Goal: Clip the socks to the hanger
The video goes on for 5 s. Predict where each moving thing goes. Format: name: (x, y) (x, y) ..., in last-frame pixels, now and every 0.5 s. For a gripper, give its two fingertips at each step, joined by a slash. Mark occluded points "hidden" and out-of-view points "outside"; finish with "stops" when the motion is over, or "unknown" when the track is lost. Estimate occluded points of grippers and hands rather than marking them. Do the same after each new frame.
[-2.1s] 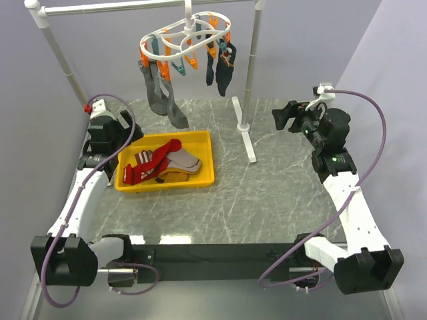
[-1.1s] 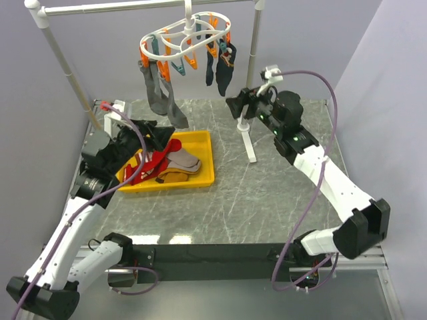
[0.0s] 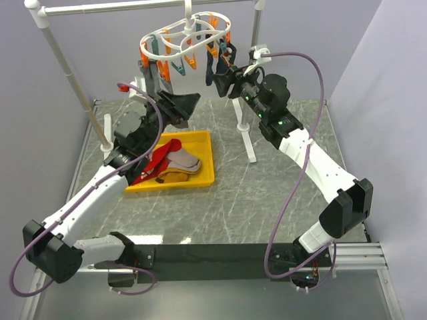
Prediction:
gray sock: (173, 103) (173, 103) (172, 103) (171, 102) (165, 100) (162, 100) (164, 101) (163, 101) (159, 100) stops
navy patterned sock: (225, 68) (225, 68) (225, 68) (227, 69) (231, 71) (231, 73) (230, 74) (231, 77) (228, 77) (226, 76) (226, 75)
navy patterned sock: (210, 61) (210, 61) (210, 61) (213, 62) (218, 64) (220, 66) (219, 67) (220, 69) (218, 69) (214, 69) (214, 69)
robot's left gripper: (187, 98)/(198, 94) (190, 83)/(205, 77) (182, 77)/(200, 69) (178, 71)/(196, 62) (169, 64)/(186, 55) (166, 58)/(177, 53) (168, 56)/(175, 54) (167, 58)/(173, 56) (165, 61)/(170, 59) (162, 61)/(167, 59) (161, 62)/(167, 60)
robot's right gripper: (213, 75)/(227, 71) (219, 75)/(234, 72) (226, 80)/(242, 76) (228, 84)/(243, 80) (229, 87)/(245, 83) (213, 91)/(226, 85) (189, 90)/(201, 81) (174, 85)/(184, 76) (170, 88)/(179, 78) (173, 104)/(183, 95) (182, 144)/(192, 134)

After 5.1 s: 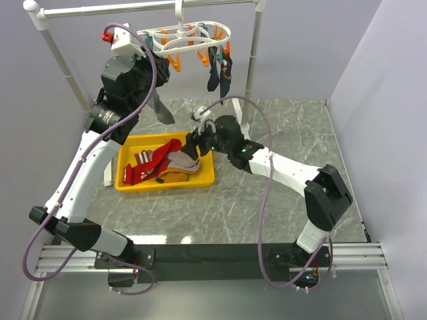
white clip hanger: (181, 39) (182, 36) (175, 39) (173, 41) (172, 41) (170, 42) (168, 43) (168, 45) (171, 46) (176, 49) (176, 49)
red patterned sock: (159, 155) (159, 155) (159, 155) (159, 155) (159, 155) (159, 156) (157, 158) (166, 151) (183, 136) (180, 124) (175, 120)
gray sock: (147, 88) hidden (144, 97) (143, 98) (144, 97) hidden hidden hidden (141, 103) stops
gray sock: (159, 99) (156, 105) (155, 108) (152, 110) (152, 108) (149, 109) (149, 109) (150, 110) (154, 111) stops
navy patterned sock: (225, 75) (225, 71) (213, 75) (214, 77) (213, 76) (213, 76) (213, 78) (213, 77) (217, 76) (222, 80) (224, 80)
navy patterned sock: (213, 69) (215, 64) (196, 69) (197, 73) (197, 73) (201, 71) (197, 75) (201, 71) (201, 70) (206, 73) (208, 74)
robot's left gripper: (160, 62)/(167, 60) (161, 68)/(168, 67) (157, 67)/(164, 66) (155, 66)/(162, 65) (154, 66)/(161, 64) (153, 65)/(160, 63) (152, 64)/(159, 63) (152, 63)/(159, 62) (160, 67)/(167, 67) (162, 72)/(168, 73) (163, 71)/(169, 72)
robot's right gripper: (180, 149)/(190, 139) (160, 173)/(163, 157) (149, 173)/(148, 158) (150, 177)/(148, 164) (146, 172)/(143, 161) (148, 172)/(147, 169) (147, 169)/(147, 169) (153, 143)/(153, 143) (179, 117)/(179, 117) (173, 104)/(173, 104) (171, 97)/(171, 97)

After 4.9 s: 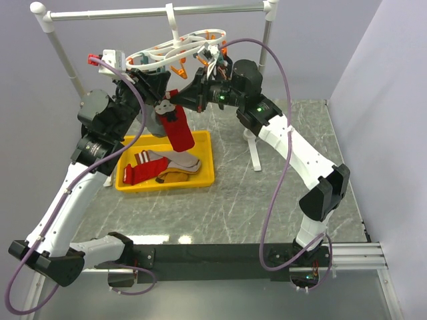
red patterned sock: (175, 121) (175, 121) (178, 119) (181, 118) (183, 116) (187, 111) (186, 111) (185, 113) stops
gray sock: (154, 113) (154, 113) (154, 111) (155, 107) (156, 105) (156, 106) (159, 106) stops
navy patterned sock: (208, 74) (209, 75) (210, 74) (210, 71) (211, 68) (210, 67) (211, 66) (212, 66) stops
robot's right gripper: (171, 99)/(171, 99) (170, 96)/(170, 96) (172, 97)/(172, 97) (178, 101)/(178, 101) (181, 95)/(181, 95) (185, 91)/(185, 91) (183, 93)/(183, 93) (181, 95)/(181, 95) stops

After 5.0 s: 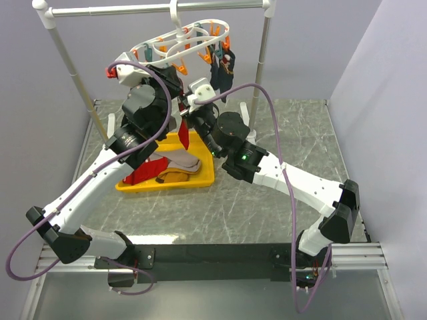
red patterned sock: (183, 114) (184, 114) (183, 114) (181, 111) (178, 105) (174, 102) (171, 102) (169, 100) (163, 96) (156, 94) (159, 95)
gray sock: hidden hidden hidden hidden (151, 99) (150, 99) (149, 98) (148, 95) stops
gray sock: (161, 107) (162, 106) (160, 106) (159, 106) (159, 106) (161, 109) (161, 111) (157, 106) (156, 98) stops
navy patterned sock: (226, 74) (224, 74) (219, 75) (215, 73) (218, 69) (218, 71) (220, 72) (219, 72) (225, 73) (222, 85) (225, 78)
navy patterned sock: (214, 67) (211, 67) (205, 67) (199, 65) (203, 65) (203, 65) (205, 64) (204, 62) (214, 63) stops
robot's left gripper: (167, 70)/(172, 67) (167, 71)/(172, 68) (163, 74)/(176, 64) (150, 73)/(168, 57) (145, 79)/(163, 65) (143, 92)/(163, 82) (148, 94)/(165, 86) (134, 90)/(149, 82) (129, 87)/(143, 78) stops
robot's right gripper: (180, 93)/(180, 93) (176, 93)/(176, 93) (176, 93)/(176, 93) (175, 94)/(175, 94) (165, 112)/(175, 103) (197, 116)/(211, 106) (207, 104)/(223, 97) (198, 88)/(213, 82) (184, 82)/(198, 74) (172, 76)/(184, 67) (165, 75)/(177, 67)

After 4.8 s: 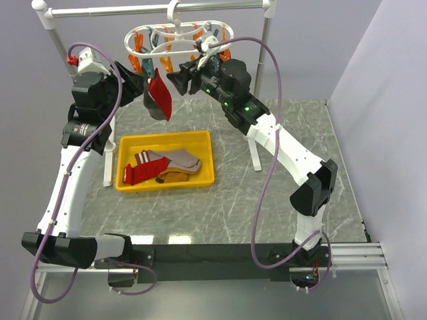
red patterned sock: (159, 94) (159, 98) (164, 97) (161, 98) (160, 99) (160, 90) (164, 86) (163, 90) (162, 93) (159, 101) (153, 98)
gray sock: (149, 91) (147, 95) (150, 95) (149, 95) (149, 95) (143, 94) (142, 94) (140, 95) (138, 95) (143, 96) hidden
gray sock: (154, 97) (151, 101) (156, 101) (154, 101) (154, 101) (148, 99) (147, 100) (145, 101) (143, 101) (147, 102) (144, 99)
navy patterned sock: (225, 79) (223, 78) (224, 76) (228, 79) (226, 79) (223, 84) (223, 85) (223, 84) (222, 84) (223, 88) (218, 87)
navy patterned sock: (214, 67) (212, 66) (211, 65) (214, 66) (214, 67) (215, 73) (215, 75) (214, 77) (213, 79) (216, 81) (209, 79)
robot's left gripper: (128, 86)/(143, 77) (126, 84)/(142, 77) (143, 82)/(157, 80) (168, 78)/(180, 75) (160, 69)/(172, 64) (159, 67)/(172, 61) (162, 66)/(174, 61) (159, 64)/(171, 59) (163, 62)/(170, 59) (164, 61)/(169, 59) (159, 57)/(163, 55)
robot's right gripper: (166, 75)/(178, 66) (166, 71)/(172, 67) (166, 71)/(169, 69) (165, 73)/(168, 71) (164, 74)/(166, 72) (162, 75)/(165, 73) (164, 77)/(166, 75) (163, 76)/(165, 74) (162, 76)/(164, 74) (163, 77)/(166, 74) (176, 106)/(185, 93)

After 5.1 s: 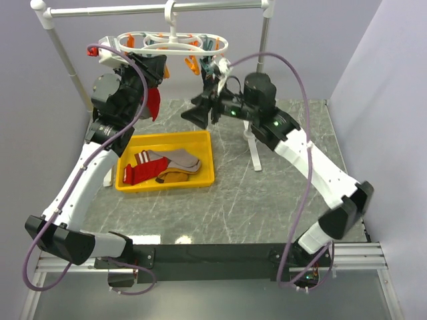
red sock: (146, 171) (146, 171) (146, 171) (146, 171) (146, 171) (147, 171) (170, 163) (186, 164) (201, 165) (206, 166) (203, 169)
robot's right gripper: (181, 115)/(191, 102) (174, 160)/(183, 151) (159, 155)/(169, 152) (160, 161)/(171, 159) (165, 164)/(167, 164) (170, 163)/(170, 163) (191, 146)/(191, 146) (217, 150)/(217, 150) (230, 157)/(230, 157) (235, 160)/(237, 160) (215, 151)/(224, 146)

